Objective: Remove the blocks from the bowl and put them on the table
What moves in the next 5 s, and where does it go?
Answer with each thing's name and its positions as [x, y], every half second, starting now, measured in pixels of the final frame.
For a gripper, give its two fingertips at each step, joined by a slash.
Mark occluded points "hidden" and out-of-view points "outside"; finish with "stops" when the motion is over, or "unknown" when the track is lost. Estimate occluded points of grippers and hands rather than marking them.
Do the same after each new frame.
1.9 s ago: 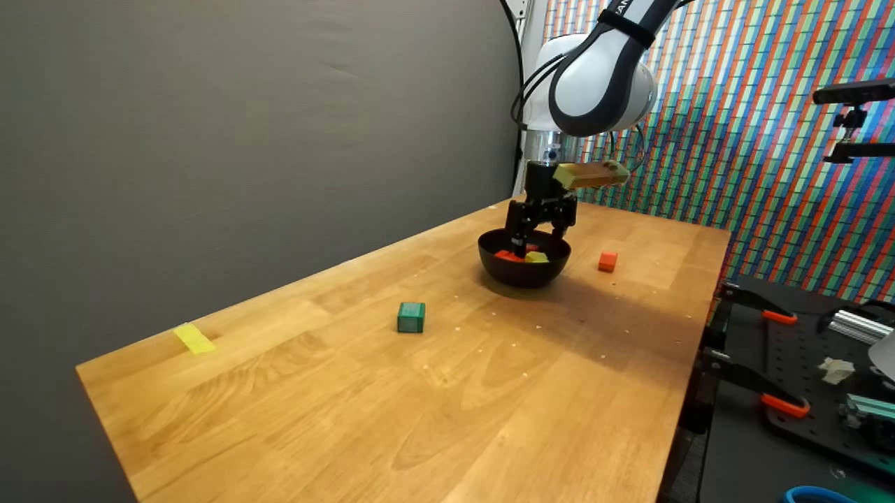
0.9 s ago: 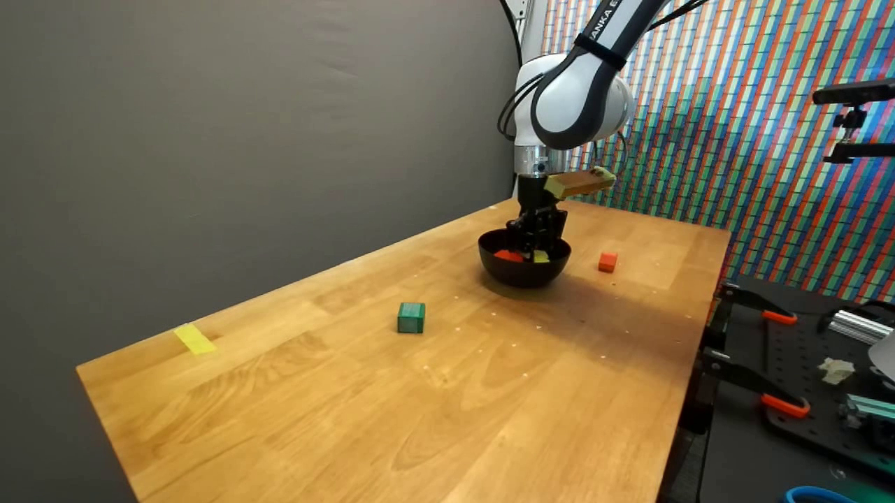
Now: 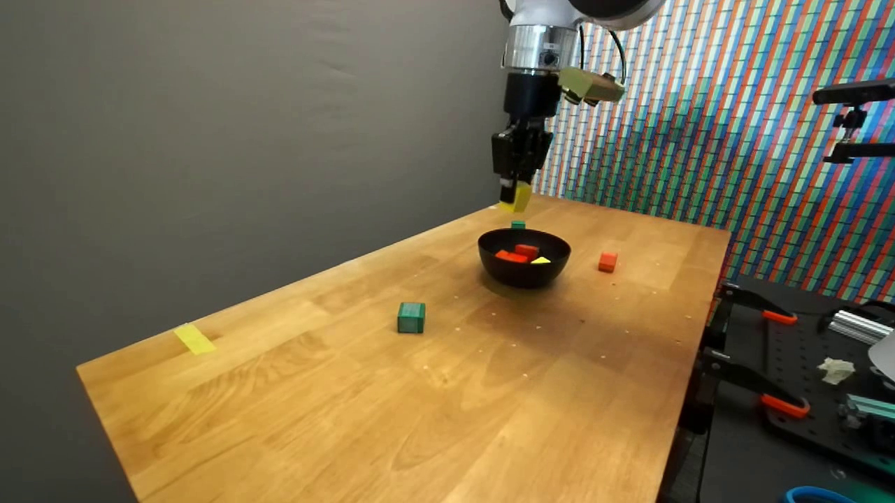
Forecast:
yellow pentagonal block: [515, 197] [533, 246] [546, 302] [556, 332] stops
gripper: [520, 197]/[507, 202] [536, 237]/[528, 246] [547, 299]/[541, 312] [540, 307]/[527, 333] [531, 211]/[505, 228] [531, 182]/[503, 194] [539, 197]/[510, 209] [547, 220]/[520, 232] [555, 246]/[531, 259] [552, 259]/[529, 273] [541, 264]/[523, 274]

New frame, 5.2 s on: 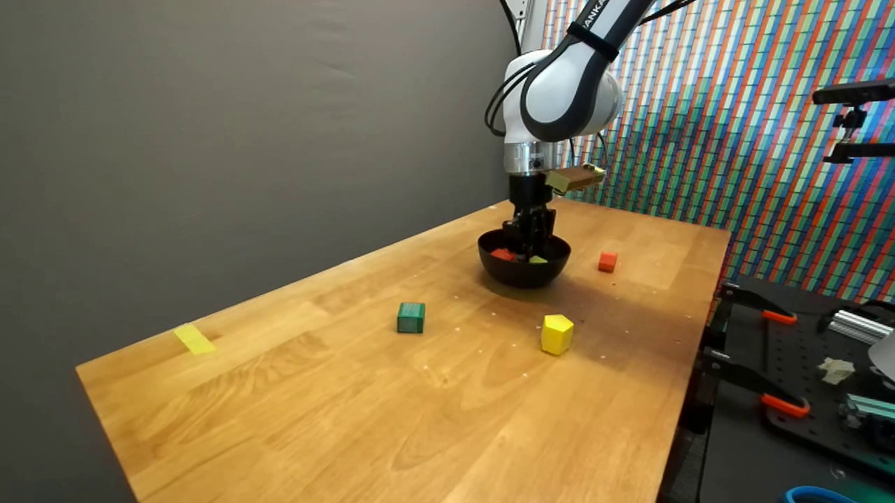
pale yellow cube: [537, 263] [522, 248] [467, 187] [425, 221] [408, 251] [396, 257] stops
gripper: [537, 264]/[525, 271] [525, 245]/[516, 249] [470, 183]/[460, 187] [423, 221]/[413, 226] [412, 241]/[400, 249] [423, 204]/[398, 217] [498, 204]/[473, 214] [554, 237]/[528, 248] [542, 245]/[516, 256] [517, 252]/[488, 261] [525, 256]/[501, 268]

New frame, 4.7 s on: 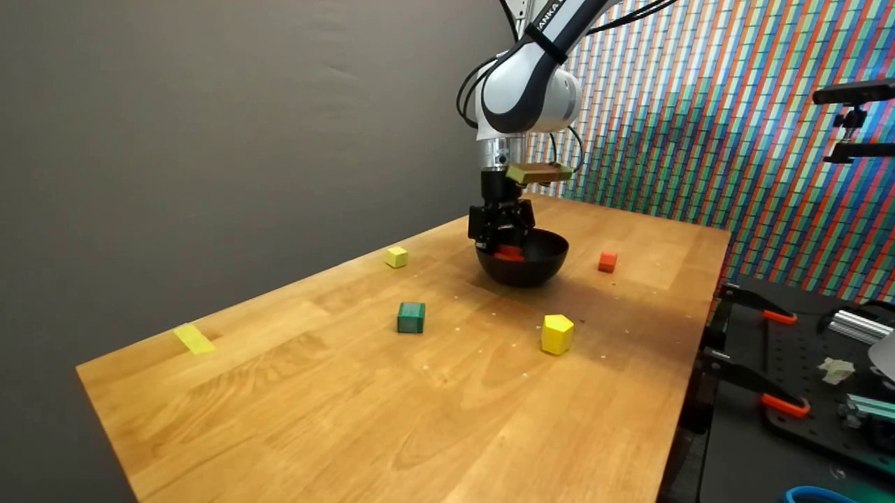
small flat red block: [503, 254] [508, 253] [506, 251] [508, 237] [501, 211] [483, 205] [470, 221] [459, 231] stops
gripper: [517, 253]/[488, 262] [527, 258]/[508, 269] [525, 252]/[512, 262] [520, 238]/[514, 242] [517, 216]/[511, 219] [490, 196]/[484, 199] [479, 228]/[473, 231] [482, 220]/[464, 230] [505, 205]/[481, 212] [535, 238]/[511, 246] [533, 253]/[506, 263]

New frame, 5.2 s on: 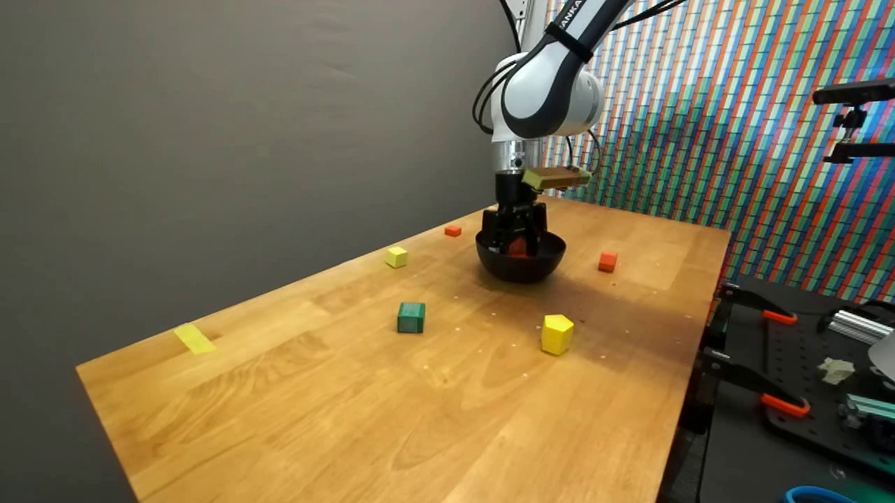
red triangular block: [517, 247] [511, 246] [505, 244] [501, 244] [505, 249] [505, 249] [506, 249] [504, 247] [502, 247] [504, 250] [499, 232]
gripper: [530, 257]/[500, 266] [524, 254]/[495, 266] [521, 257]/[511, 263] [521, 247]/[518, 248] [531, 219]/[511, 231] [533, 213]/[502, 231] [527, 233]/[498, 248] [514, 245]/[486, 259] [517, 250]/[487, 262] [513, 257]/[495, 264] [509, 242]/[494, 248]

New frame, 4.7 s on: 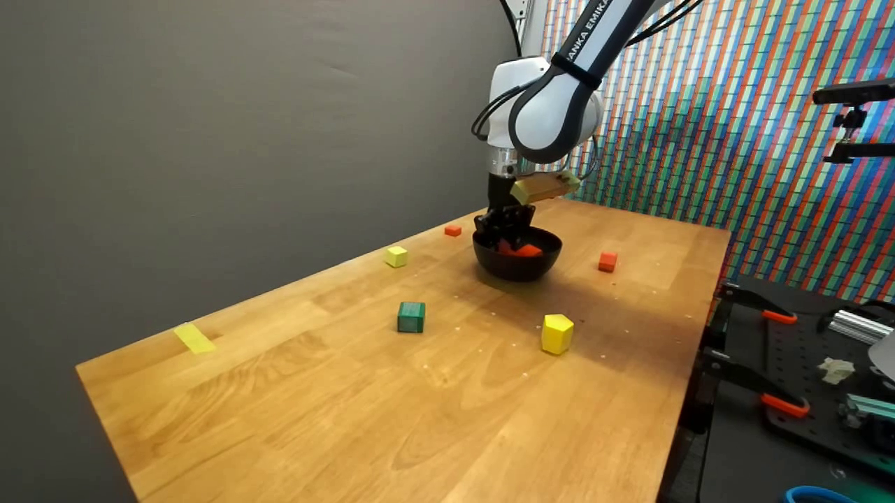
red triangular block: [503, 247] [495, 219] [483, 198] [448, 226] [420, 264] [420, 272] [420, 280] stops
gripper: [509, 255]/[494, 261] [513, 223]/[499, 229] [493, 199]/[483, 207] [454, 226]/[448, 238] [426, 260]/[419, 275] [432, 198]/[417, 221] [504, 179]/[483, 192] [514, 184]/[502, 200] [532, 192]/[540, 208] [525, 199]/[550, 211] [522, 201]/[548, 214]

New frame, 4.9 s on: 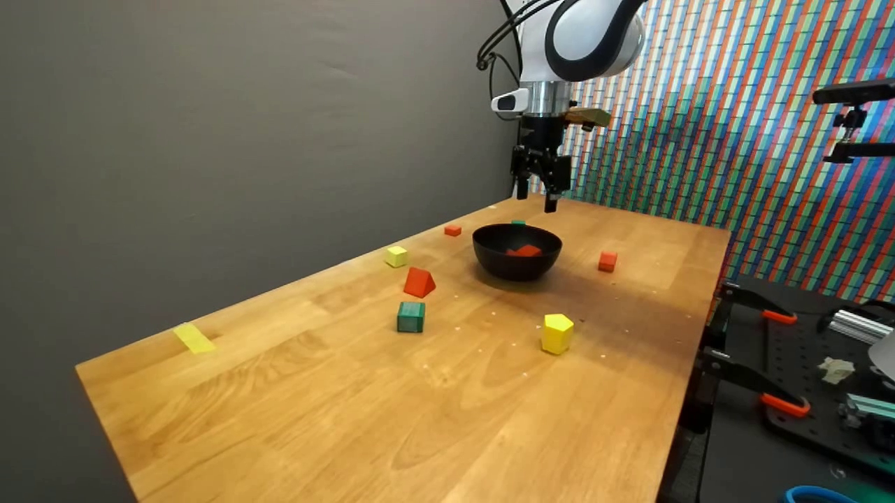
large red block: [527, 254] [527, 254] [527, 254] [525, 254] [526, 253] [528, 251] [563, 255] [583, 282] [582, 320] stops
gripper: [522, 201]/[549, 213] [514, 225]/[538, 241] [516, 242]/[538, 257] [512, 254]/[533, 267] [506, 254]/[520, 263] [517, 245]/[533, 252] [556, 239]/[573, 245] [601, 269]/[617, 272] [589, 264]/[616, 270] [541, 221]/[553, 238] [521, 220]/[522, 239]

